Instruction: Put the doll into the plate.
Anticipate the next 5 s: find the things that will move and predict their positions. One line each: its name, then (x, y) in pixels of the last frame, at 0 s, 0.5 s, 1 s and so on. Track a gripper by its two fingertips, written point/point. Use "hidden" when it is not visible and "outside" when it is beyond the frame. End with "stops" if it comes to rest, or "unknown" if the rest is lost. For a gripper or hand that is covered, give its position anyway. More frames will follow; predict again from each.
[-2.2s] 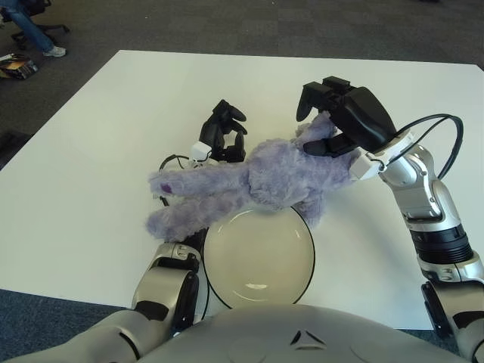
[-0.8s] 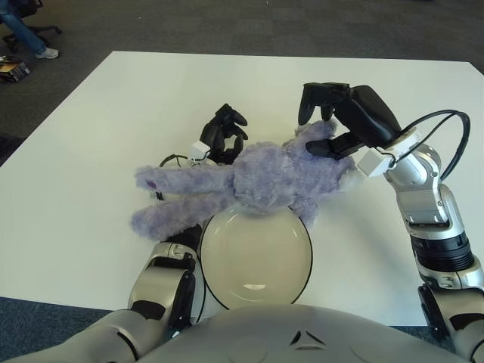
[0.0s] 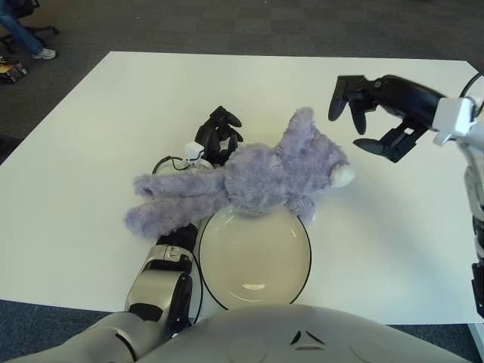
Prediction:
purple plush bunny doll: (250, 178) (249, 180) (249, 180) (250, 180) (250, 180) (243, 182) (236, 184) (231, 185) (232, 184) stops
right gripper: (353, 142)/(330, 119) (387, 135)/(334, 92) (399, 142)/(333, 75) (399, 153)/(333, 77) (391, 164)/(329, 86) (364, 185)/(308, 111) (338, 207)/(287, 136) (316, 218)/(273, 148) (309, 212)/(276, 137) (314, 199)/(288, 120) (316, 189)/(296, 109)

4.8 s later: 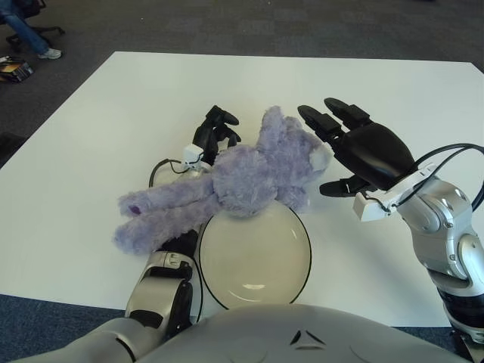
purple plush bunny doll: (234, 182) (234, 183) (233, 183) (231, 184) (229, 185) (234, 183) (239, 181) (244, 175) (250, 170) (252, 165) (240, 165)
right gripper: (320, 189)/(299, 107) (311, 190)/(291, 112) (303, 190)/(285, 119) (297, 189)/(283, 130) (291, 187)/(281, 141) (295, 185)/(286, 140) (299, 182)/(291, 137) (305, 177)/(297, 133) (311, 172)/(304, 128) (315, 167)/(309, 123) (315, 162)/(311, 116)

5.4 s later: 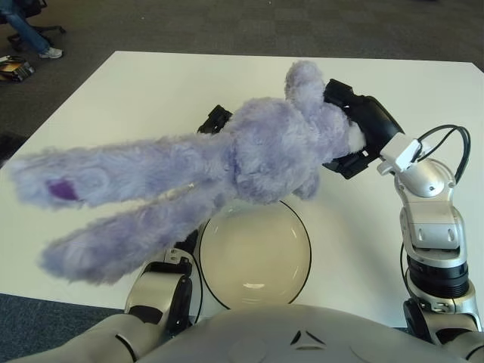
purple plush bunny doll: (231, 165) (237, 193) (234, 218) (238, 235) (244, 241) (221, 245) (206, 229) (195, 208) (193, 203) stops
right gripper: (315, 159)/(313, 110) (321, 175)/(309, 110) (320, 192)/(300, 124) (324, 202)/(291, 134) (324, 204)/(285, 133) (306, 214)/(266, 140) (304, 206)/(258, 127) (307, 192)/(254, 109) (307, 189)/(253, 105) stops

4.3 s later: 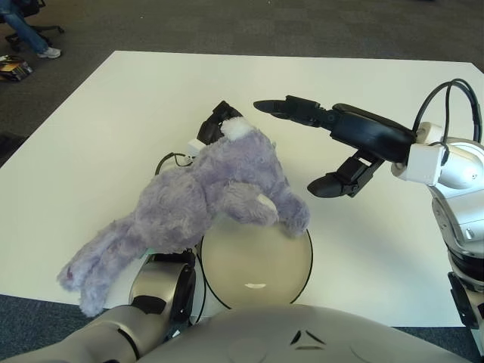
purple plush bunny doll: (193, 203) (193, 203) (193, 204) (191, 206) (191, 207) (190, 207) (190, 208) (189, 210) (188, 210) (186, 208) (183, 205)
left gripper: (236, 131)/(244, 118) (235, 130)/(242, 117) (234, 130)/(242, 118) (234, 131)/(241, 119) (233, 132)/(240, 120) (233, 132)/(240, 120) (233, 132)/(240, 120) (233, 131)/(240, 120) (232, 131)/(240, 120) (228, 129)/(236, 118) (222, 128)/(230, 116)
right gripper: (307, 189)/(253, 104) (307, 188)/(253, 104) (306, 187)/(252, 104) (303, 188)/(249, 106) (301, 189)/(247, 106) (300, 189)/(246, 106) (297, 190)/(243, 108) (303, 176)/(259, 99) (346, 106)/(346, 59) (351, 102)/(366, 65) (346, 114)/(371, 84)

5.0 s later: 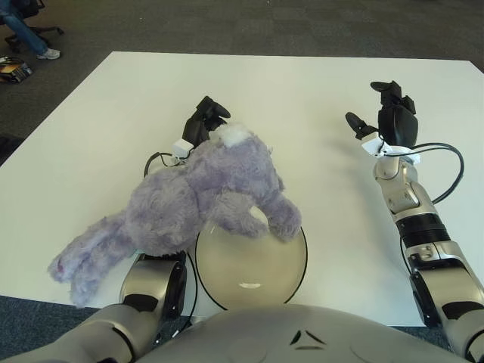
left gripper: (222, 128)/(230, 116) (221, 127)/(228, 116) (219, 127)/(225, 115) (217, 126)/(223, 115) (217, 127)/(222, 115) (216, 127)/(221, 115) (215, 127)/(221, 116) (216, 127)/(219, 113) (222, 132)/(226, 110) (229, 143)/(234, 117) (220, 135)/(226, 114)
right gripper: (346, 114)/(371, 84) (349, 122)/(370, 95) (352, 130)/(370, 105) (355, 138)/(369, 116) (351, 136)/(366, 116) (350, 141)/(366, 116) (349, 149)/(364, 116) (351, 152)/(366, 117) (350, 151)/(367, 118) (348, 145)/(366, 118) (348, 140)/(367, 118)

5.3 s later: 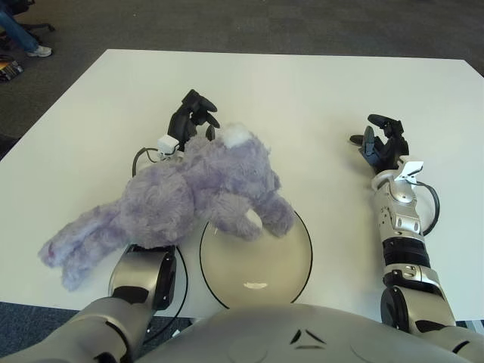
purple plush bunny doll: (176, 199) (176, 214) (176, 228) (178, 229) (174, 228) (165, 214) (162, 214) (160, 213) stops
left gripper: (211, 126)/(217, 110) (212, 133)/(218, 114) (213, 141)/(219, 117) (219, 152)/(225, 123) (217, 154)/(222, 121) (219, 138)/(229, 110) (216, 135)/(225, 108) (213, 133)/(221, 107) (211, 132)/(219, 106) (209, 130)/(217, 104) (206, 126)/(217, 98)

